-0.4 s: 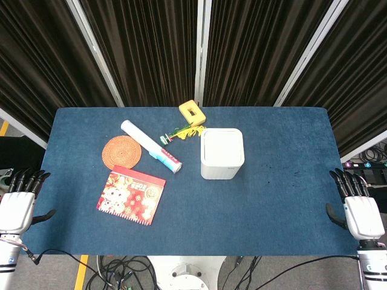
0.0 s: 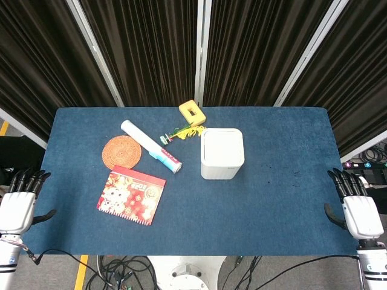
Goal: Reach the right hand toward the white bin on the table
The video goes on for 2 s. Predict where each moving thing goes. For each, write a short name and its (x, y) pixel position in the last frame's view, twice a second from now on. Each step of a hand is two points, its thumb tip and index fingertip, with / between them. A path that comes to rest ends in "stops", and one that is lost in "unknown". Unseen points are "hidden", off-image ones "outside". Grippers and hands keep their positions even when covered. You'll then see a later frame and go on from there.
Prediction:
right robot hand: (326, 204)/(328, 172) (283, 183)/(272, 157) (242, 174)/(227, 154) (242, 170)/(231, 152) (277, 167)/(270, 135)

